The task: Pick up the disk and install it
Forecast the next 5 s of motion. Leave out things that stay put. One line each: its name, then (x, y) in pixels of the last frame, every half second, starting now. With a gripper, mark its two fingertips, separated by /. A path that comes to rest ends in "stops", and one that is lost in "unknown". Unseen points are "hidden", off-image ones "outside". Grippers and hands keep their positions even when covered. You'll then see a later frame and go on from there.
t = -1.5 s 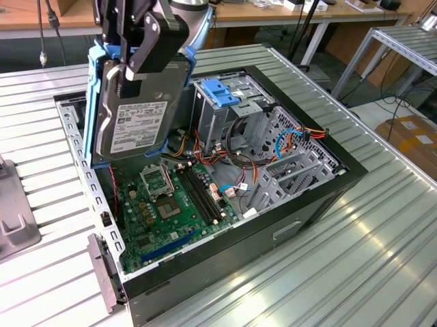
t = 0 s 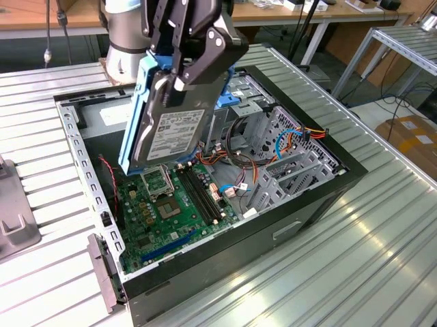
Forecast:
hard disk in blue caddy: (175, 114) (188, 116) (200, 118) (212, 121) (224, 123) (239, 126) (249, 128) (258, 129) (266, 131) (272, 132) (277, 133)
gripper: (159, 89)/(172, 104) (174, 91)/(187, 107) (189, 94)/(202, 110) (206, 97)/(220, 113) (222, 100)/(237, 115) (235, 102)/(250, 117) (247, 103)/(262, 119) (256, 105)/(271, 122) (265, 108)/(280, 124) (275, 110)/(291, 126) (284, 113)/(300, 129)

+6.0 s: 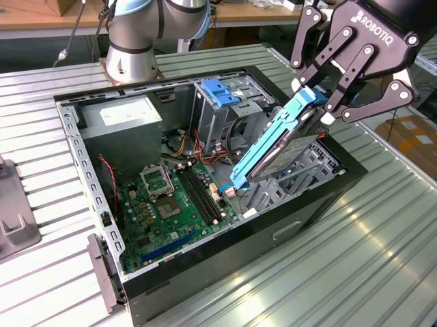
hard disk in blue caddy: (289, 134) (292, 134) (297, 133) (305, 132) (308, 131) (311, 130) (314, 130) (316, 131) (317, 132) (319, 134) (321, 135)
gripper: (290, 112)/(305, 129) (291, 112)/(305, 129) (296, 112)/(311, 128) (302, 111)/(317, 127) (309, 109)/(324, 125) (310, 109)/(325, 125) (311, 109)/(326, 125) (316, 108)/(330, 124) (321, 108)/(335, 123) (323, 110)/(337, 124) (323, 114)/(336, 128)

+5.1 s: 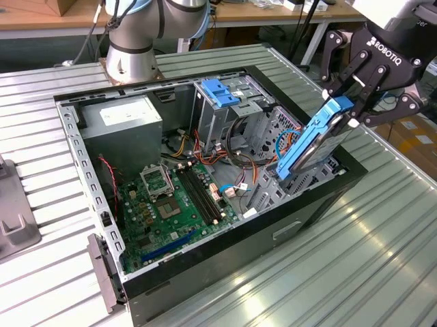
hard disk in blue caddy: (322, 136) (319, 136) (316, 135) (313, 134) (311, 135) (309, 137) (308, 139) (306, 141) (304, 143) (302, 146) (300, 148)
gripper: (323, 115)/(336, 129) (322, 116)/(335, 130) (319, 115)/(332, 129) (315, 113)/(328, 127) (313, 114)/(325, 128) (312, 117)/(324, 130) (310, 119)/(323, 132) (309, 121)/(321, 134) (308, 123)/(320, 136) (306, 126)/(318, 139) (304, 129)/(315, 143)

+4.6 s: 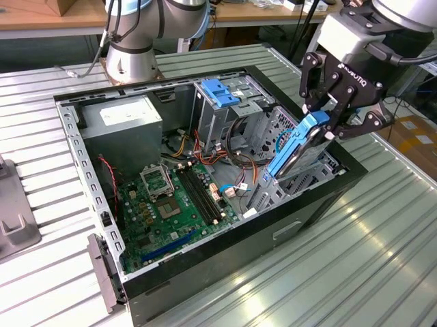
hard disk in blue caddy: (301, 146) (299, 148) (298, 150) (297, 152) (296, 153) (295, 155) (293, 157) (289, 162) (285, 168) (282, 173) (278, 178)
gripper: (305, 127)/(317, 140) (303, 130)/(315, 143) (302, 131)/(314, 145) (302, 134)/(313, 147) (300, 137)/(312, 150) (299, 139)/(311, 152) (299, 141)/(310, 154) (297, 139)/(312, 155) (296, 135)/(315, 158) stops

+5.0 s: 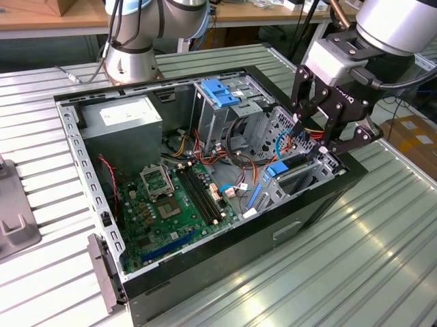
gripper: (296, 135)/(315, 157) (301, 142)/(309, 151) (305, 146)/(305, 146) (309, 145)/(310, 145) (313, 144)/(313, 145) (317, 143)/(317, 144) (321, 142)/(321, 142) (325, 141)/(325, 141) (328, 140)/(328, 140) stops

